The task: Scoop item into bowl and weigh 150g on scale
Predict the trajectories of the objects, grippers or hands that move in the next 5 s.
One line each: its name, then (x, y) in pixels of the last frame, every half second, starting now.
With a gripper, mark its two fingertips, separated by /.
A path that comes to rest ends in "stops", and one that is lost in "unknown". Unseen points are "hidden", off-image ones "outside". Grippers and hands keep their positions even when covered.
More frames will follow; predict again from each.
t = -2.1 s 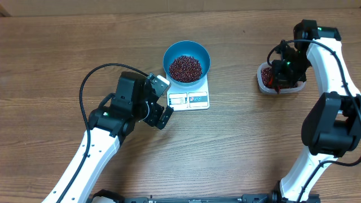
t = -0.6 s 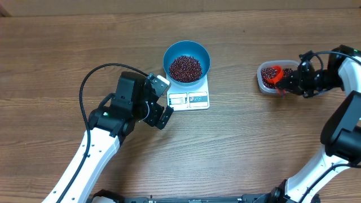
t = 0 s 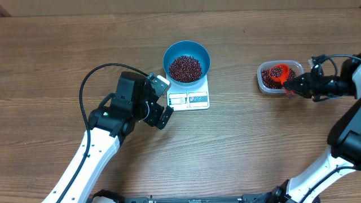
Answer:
red measuring scoop: (281, 76) (281, 72) (256, 64) (222, 63) (203, 61) (196, 61) hidden (193, 51) hidden (281, 51) (285, 64)
robot's right gripper: (285, 85)/(285, 85) (285, 82)/(285, 82) (260, 76)/(260, 76) (230, 75)/(230, 75) (207, 71)/(207, 71) (200, 73)/(200, 73) (204, 71)/(204, 71) (204, 66)/(204, 66) (202, 67)/(202, 67) (260, 57)/(260, 57) (293, 77)/(293, 77)

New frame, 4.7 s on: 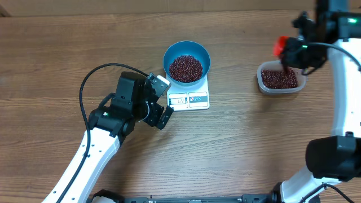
red measuring scoop: (281, 51) (288, 73) (285, 73) (275, 79) (272, 79) (276, 76) (280, 77) (275, 68) (242, 66) (209, 64) (195, 62)
robot's right gripper: (286, 64)/(286, 64) (290, 81)/(290, 81) (286, 82)/(286, 82) (272, 86)/(272, 86) (270, 86)/(270, 86) (280, 84)/(280, 84) (284, 85)/(284, 85) (278, 78)/(278, 78) (232, 71)/(232, 71) (204, 72)/(204, 72) (201, 72)/(201, 72)

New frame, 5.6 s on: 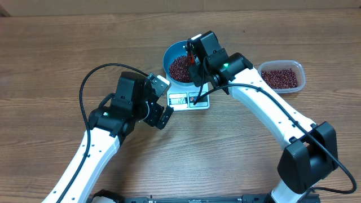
red measuring scoop: (193, 60) (193, 60) hidden hidden hidden hidden (201, 38) (232, 47) (264, 63) (289, 76) (285, 79)
robot's right gripper: (199, 69)/(199, 69) (200, 69)/(200, 69) (201, 67)/(201, 67) (203, 66)/(203, 66) (206, 64)/(206, 64) (209, 62)/(209, 62) (211, 56)/(211, 56) (250, 56)/(250, 56) (288, 74)/(288, 74) (289, 83)/(289, 83) (286, 87)/(286, 87)

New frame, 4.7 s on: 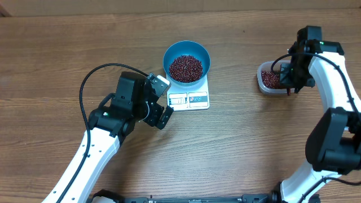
red measuring scoop: (288, 78) (283, 80) (281, 80) (281, 80) (281, 80) (279, 81) (276, 81) (276, 81) (277, 79) (278, 78) (279, 77)
robot's right gripper: (288, 85)/(288, 85) (283, 86)/(283, 86) (281, 86)/(281, 86) (281, 86)/(281, 86) (280, 86)/(280, 86) (277, 87)/(277, 87) (275, 87)/(275, 87) (274, 88)/(274, 88) (278, 88)/(278, 88) (276, 87)/(276, 87) (277, 86)/(277, 86)

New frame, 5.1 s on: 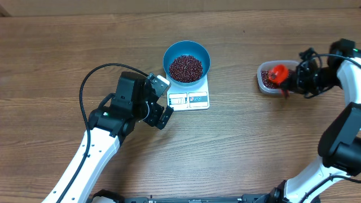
red measuring scoop: (279, 77) (280, 77) (281, 78) (281, 76) (281, 75) (278, 73) (266, 70) (248, 65) (209, 51) (195, 58) (195, 56)
robot's right gripper: (282, 86)/(282, 86) (287, 86)/(287, 86) (280, 86)/(280, 86) (270, 87)/(270, 87) (276, 84)/(276, 84) (287, 84)/(287, 84) (286, 82)/(286, 82) (251, 75)/(251, 75) (213, 63)/(213, 63) (200, 69)/(200, 69) (200, 69)/(200, 69)

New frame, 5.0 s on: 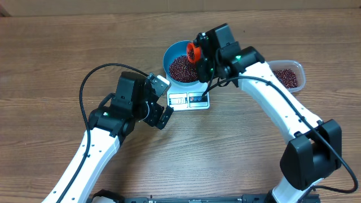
red measuring scoop: (195, 56) (195, 58) (195, 59) hidden hidden hidden hidden (213, 40) (262, 36) (299, 49) (300, 54)
robot's right gripper: (200, 69)/(200, 69) (202, 66)/(202, 66) (202, 66)/(202, 66) (203, 64)/(203, 64) (203, 64)/(203, 64) (203, 63)/(203, 63) (203, 61)/(203, 61) (219, 52)/(219, 52) (272, 55)/(272, 55) (296, 64)/(296, 64) (297, 69)/(297, 69)

